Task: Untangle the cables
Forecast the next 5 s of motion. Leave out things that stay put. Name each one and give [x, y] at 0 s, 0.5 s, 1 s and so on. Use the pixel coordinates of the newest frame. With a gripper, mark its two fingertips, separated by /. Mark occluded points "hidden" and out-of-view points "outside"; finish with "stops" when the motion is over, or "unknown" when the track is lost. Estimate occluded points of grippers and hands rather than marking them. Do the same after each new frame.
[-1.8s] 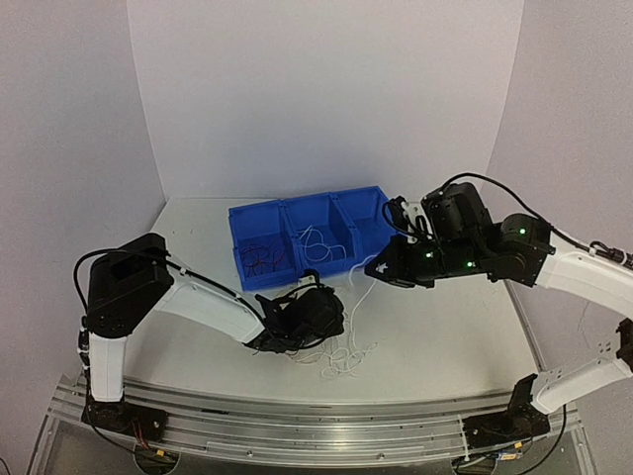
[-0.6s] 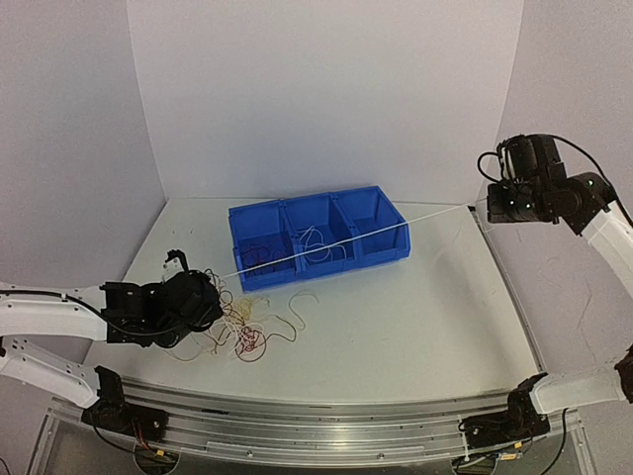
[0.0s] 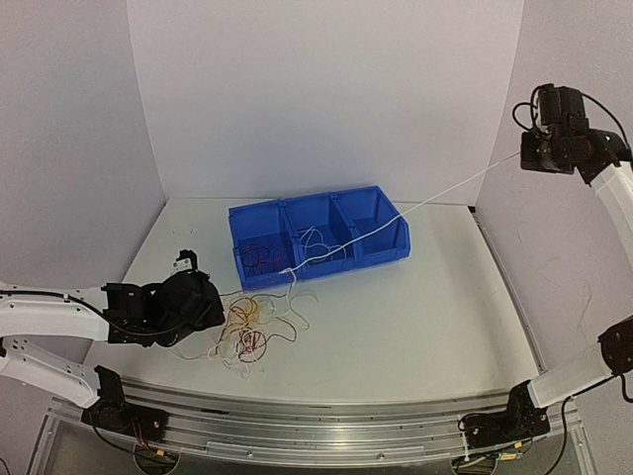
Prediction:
white cable: [381, 230] [444, 227] [465, 215] [458, 198] [431, 175] [378, 153] [350, 175] [322, 197] [312, 224] [315, 237] [315, 238]
white cable: [242, 344] [257, 375] [263, 388] stops
yellow cable: [265, 311] [360, 333] [395, 343] [390, 345] stops
yellow cable: [245, 312] [335, 327] [366, 333] [357, 334] [352, 334] stops
yellow cable: [226, 331] [301, 335] [328, 337] [322, 339] stops
red cable: [247, 322] [286, 318] [302, 317] [302, 318] [305, 322] [313, 330] [318, 333] [322, 335] stops
red cable: [257, 340] [310, 350] [329, 355] [326, 356] stops
robot's left gripper: [213, 301]/[217, 300] [198, 312]/[198, 312] [164, 322]/[164, 322] [201, 298]/[203, 298] [226, 292]/[257, 287] [248, 318]/[278, 321] [268, 334]/[301, 343] [266, 335]/[300, 344] [260, 341]/[294, 349] stops
robot's right gripper: [538, 154]/[539, 154] [593, 138]/[593, 138] [589, 145]/[589, 145] [536, 115]/[537, 115] [457, 58]/[457, 58] [381, 39]/[381, 39] [342, 36]/[342, 37] [323, 90]/[323, 90] [305, 162]/[305, 162] [326, 201]/[326, 201] [330, 201]/[330, 201]

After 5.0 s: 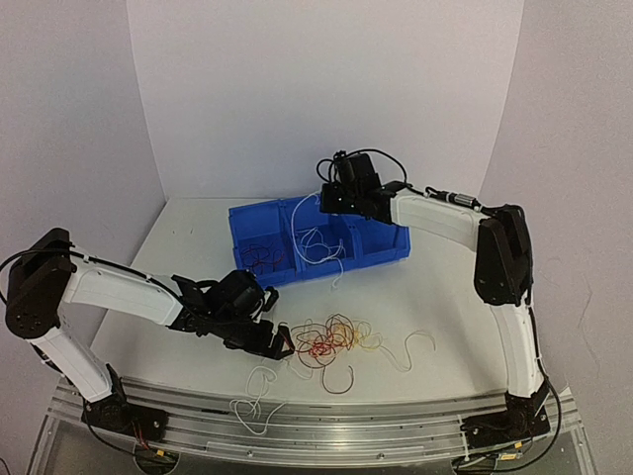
white cable: [315, 237] [317, 252] [319, 261] [320, 262] [320, 262] [321, 262] [322, 261] [324, 255] [326, 253] stops
robot's left gripper: [258, 343]/[292, 350] [257, 344]/[292, 350] [257, 345]/[292, 350] [258, 342]/[293, 347] [249, 350]/[284, 353] [248, 351]/[284, 354] [248, 352]/[284, 354] [248, 352]/[284, 354] [253, 347]/[289, 349] [255, 339]/[292, 341] [284, 320]/[319, 329]
robot's right gripper: [330, 199]/[330, 199] [329, 234]/[329, 234] [327, 234]/[333, 235] [325, 231]/[346, 229] [299, 301]/[314, 290] [299, 297]/[313, 287] [301, 287]/[302, 287] [301, 241]/[301, 241] [318, 224]/[319, 224] [310, 223]/[335, 219] [371, 313]/[393, 300]

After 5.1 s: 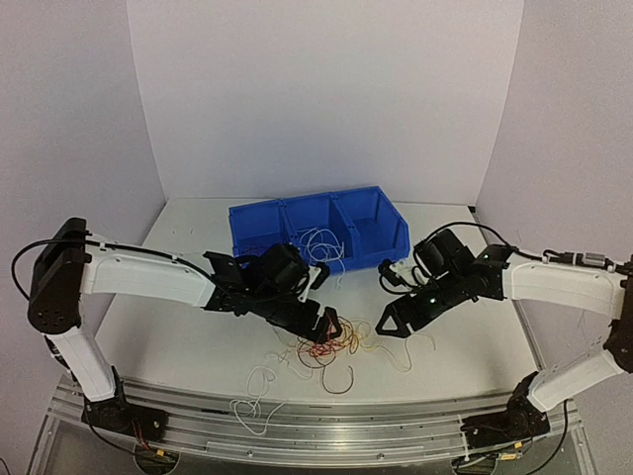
yellow cable: [388, 345] [388, 345] [392, 345] [407, 305] [428, 268] [500, 245] [429, 196] [400, 151] [374, 169] [371, 203] [370, 210]
yellow cable: [352, 334] [354, 336] [352, 336] [290, 323] [233, 312] [216, 312] [247, 319] [262, 323] stops
yellow cable: [318, 339] [334, 344] [334, 342] [276, 332] [223, 322] [202, 321] [234, 322] [249, 323] stops
red cable: [328, 337] [330, 346] [330, 342] [275, 330] [225, 319] [202, 322] [231, 317] [245, 315] stops
red cable: [324, 356] [328, 362] [329, 361] [283, 344] [241, 330] [211, 331] [229, 332] [237, 332] stops
robot's left gripper: [305, 321]/[339, 333] [329, 343]/[349, 352] [328, 339]/[329, 339] [244, 300]/[244, 300] [180, 299]/[180, 299] [193, 303]/[194, 303] [237, 302]/[238, 302] [243, 304]/[243, 304] [242, 302]/[242, 302] [242, 305]/[242, 305] [243, 307]/[243, 307]
robot's right gripper: [378, 330]/[399, 318] [376, 351]/[395, 342] [389, 355]/[390, 354] [462, 280]/[462, 280] [544, 236]/[544, 236] [524, 205]/[524, 205] [451, 129]/[451, 129] [418, 73]/[418, 73] [385, 119]/[385, 119] [374, 175]/[374, 175] [379, 201]/[383, 203]

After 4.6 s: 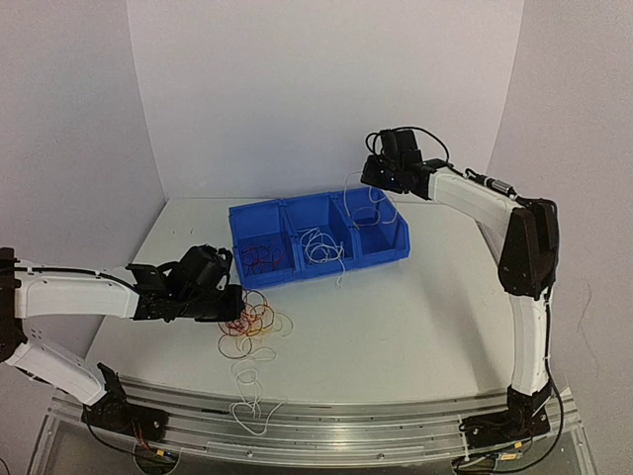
yellow cable: [369, 203] [370, 211] [371, 218] stops
yellow cable: [262, 323] [266, 324] [270, 326] [281, 331] [292, 334] [297, 325] [301, 315] [372, 264] [429, 238] [521, 199] [527, 201]
yellow cable: [249, 323] [254, 324] [258, 325] [269, 328] [279, 330] [285, 326] [291, 323] [338, 289] [357, 267] [338, 296] [277, 333]
red cable: [245, 315] [251, 316] [256, 317] [267, 319] [277, 321] [277, 315] [277, 310] [260, 290] [249, 284] [209, 311] [200, 322]
red cable: [237, 332] [241, 332] [245, 332] [254, 334] [263, 335] [270, 331] [276, 327] [323, 298] [355, 279] [331, 286] [269, 343]
robot's left gripper: [242, 306]/[242, 306] [244, 307]/[244, 307] [254, 305]/[254, 305] [276, 312]/[276, 312] [279, 316]/[279, 316] [276, 317]/[276, 317] [236, 312]/[236, 312] [162, 308]/[162, 308] [151, 313]/[151, 312] [138, 331]/[138, 331] [148, 315]/[148, 315]
robot's right gripper: [373, 174]/[373, 174] [378, 204]/[387, 208] [383, 186]/[411, 193] [318, 324]/[333, 313] [312, 337]/[323, 327] [305, 332]/[307, 330] [337, 308]/[337, 308] [484, 244]/[484, 244] [559, 215]/[559, 215] [592, 183]/[592, 183] [569, 177]/[569, 177]

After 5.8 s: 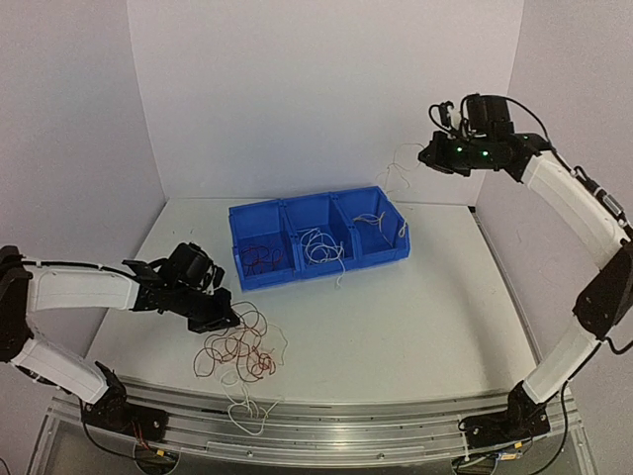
white cable: [247, 390] [247, 390] [247, 390] [247, 390] [247, 390] [245, 392] [243, 391] [237, 385] [225, 386] [219, 384] [229, 373]
yellow cable: [398, 183] [376, 208] [368, 229] stops
yellow cable: [261, 344] [261, 344] [261, 344] [261, 344] [262, 344] [265, 344] [284, 324] [332, 273] [436, 250] [507, 267] [484, 230]
red cable: [231, 339] [237, 334] [247, 325] [249, 325] [250, 325] [251, 325] [253, 323] stops
red cable: [251, 361] [249, 360] [237, 359] [239, 361] [241, 361] [249, 360] [248, 356] [229, 343] [218, 333] [190, 340] [212, 327]
robot's left gripper: [237, 321]/[237, 321] [242, 312]/[255, 309] [208, 297]/[247, 286] [201, 353]/[240, 347] [218, 352]/[244, 346] [231, 356]/[243, 354] [235, 324]/[235, 324] [208, 315]/[208, 315] [162, 317]/[162, 317] [149, 325]/[149, 325] [204, 289]/[204, 289]
robot's right gripper: [421, 157]/[421, 157] [396, 179]/[396, 179] [370, 207]/[398, 207] [368, 247]/[395, 249] [275, 326]/[292, 315] [254, 330]/[259, 327] [332, 266]/[332, 266] [441, 228]/[441, 228] [514, 214]/[515, 214] [574, 216]/[574, 216] [513, 169]/[513, 169]

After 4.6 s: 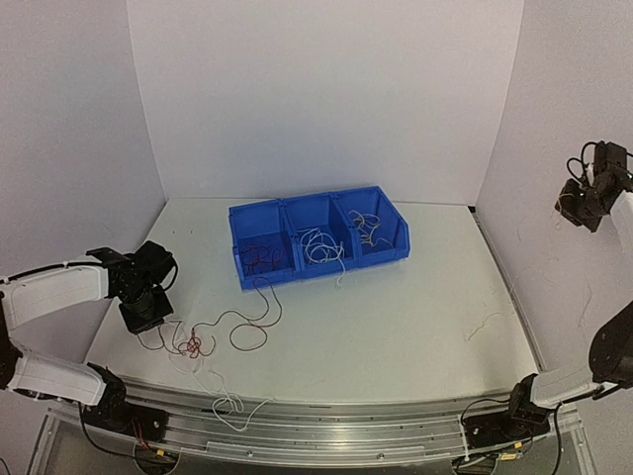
white cable: [218, 384] [232, 370] [235, 373] [236, 378] stops
yellow cable: [519, 272] [476, 220] [442, 178] [409, 139] [388, 139] [380, 121] [366, 148] [370, 143] [370, 216] [368, 225] [368, 231]
red cable: [184, 342] [219, 323] [228, 326] [233, 332] [233, 332] [233, 332] [231, 332] stops
robot's left gripper: [156, 322]/[156, 321] [211, 287]/[212, 287] [235, 304]/[235, 303] [234, 306]/[235, 306] [234, 310]/[234, 309] [233, 307]/[233, 307] [229, 310]/[229, 310] [227, 312]/[227, 312] [224, 315]/[224, 315] stops
robot's right gripper: [562, 210]/[562, 210] [502, 154]/[502, 154] [447, 81]/[447, 81] [423, 70]/[424, 70] [392, 68]/[392, 68] [403, 33]/[404, 33] [379, 71]/[379, 71] [380, 68]/[380, 68] [373, 189]/[373, 189] [373, 212]/[373, 212] [370, 224]/[372, 224]

